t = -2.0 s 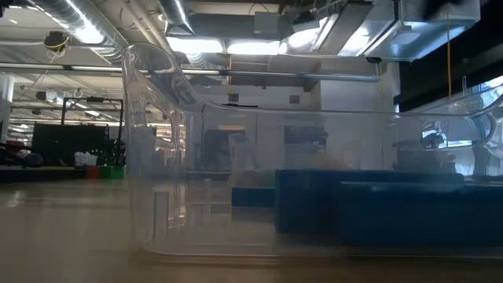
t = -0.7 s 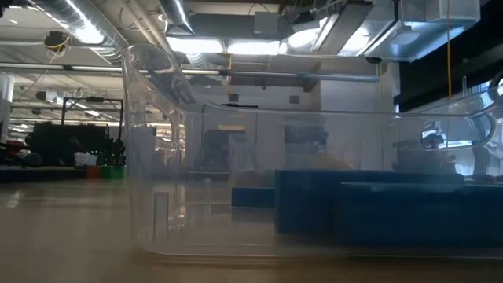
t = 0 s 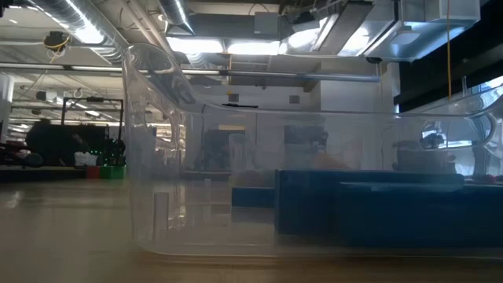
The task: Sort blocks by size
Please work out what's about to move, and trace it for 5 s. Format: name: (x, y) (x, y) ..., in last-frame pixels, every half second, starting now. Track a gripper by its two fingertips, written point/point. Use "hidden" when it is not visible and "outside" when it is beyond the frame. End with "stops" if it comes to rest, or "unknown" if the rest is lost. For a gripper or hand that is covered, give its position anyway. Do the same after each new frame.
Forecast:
robot's right gripper: outside outside outside outside outside (97, 8)/(103, 15) outside outside outside outside outside

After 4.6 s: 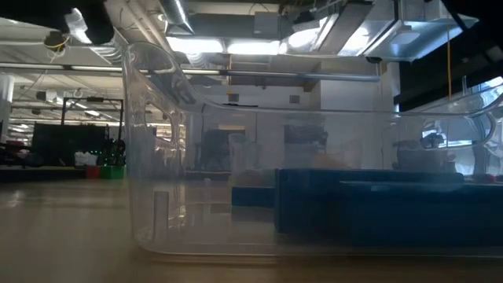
robot's right gripper: outside outside (230, 29)/(234, 39) (332, 68)/(340, 68) (361, 116)/(372, 113) (383, 135)/(397, 134) (389, 158)/(404, 157) (387, 171)/(402, 169) (391, 182)/(405, 179) (396, 182)/(400, 181) (390, 166)/(394, 165)

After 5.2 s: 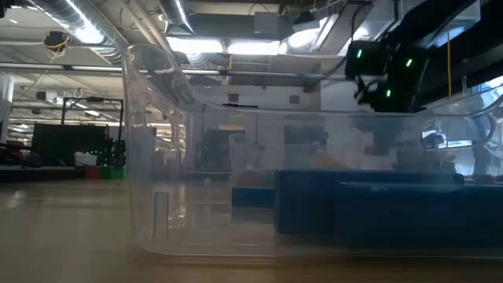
red rectangular block: (373, 149) (346, 72) (352, 19) (341, 7) (250, 136) (186, 204) stops
robot's right gripper: (378, 151)/(383, 150) (342, 87)/(344, 91) (366, 3)/(361, 15) (339, 4)/(327, 20) (317, 50)/(304, 66) outside/(301, 18) (343, 56)/(347, 57) (391, 126)/(403, 119) (408, 153)/(423, 146) (408, 163)/(417, 159) (424, 169)/(425, 168)

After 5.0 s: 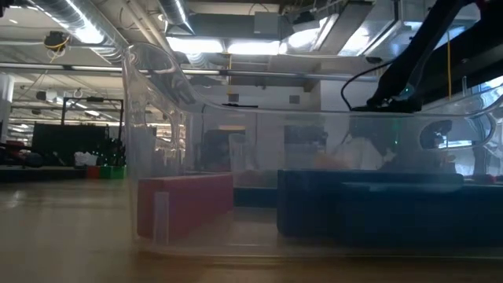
robot's right gripper: (424, 169)/(425, 168) (423, 176)/(424, 175) (422, 183)/(423, 182) (429, 175)/(429, 174) (428, 182)/(428, 181) (427, 182)/(427, 182) (415, 159)/(415, 159) (408, 171)/(418, 166) (401, 187)/(413, 182) (398, 183)/(404, 181) (366, 125)/(372, 126)

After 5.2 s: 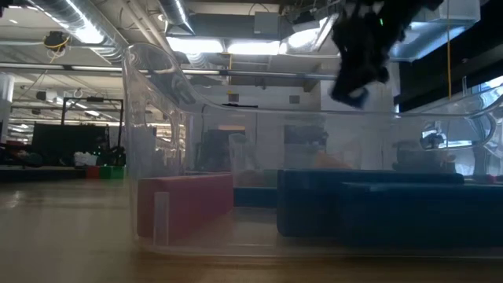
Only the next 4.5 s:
small blue block: (351, 96) (284, 44) (183, 30) (72, 27) hidden hidden hidden hidden hidden hidden
robot's right gripper: (336, 95)/(341, 99) (273, 28)/(275, 42) (212, 11)/(215, 32) outside/(72, 3) outside outside outside (136, 11)/(151, 30) (256, 71)/(262, 74) (292, 125)/(299, 123)

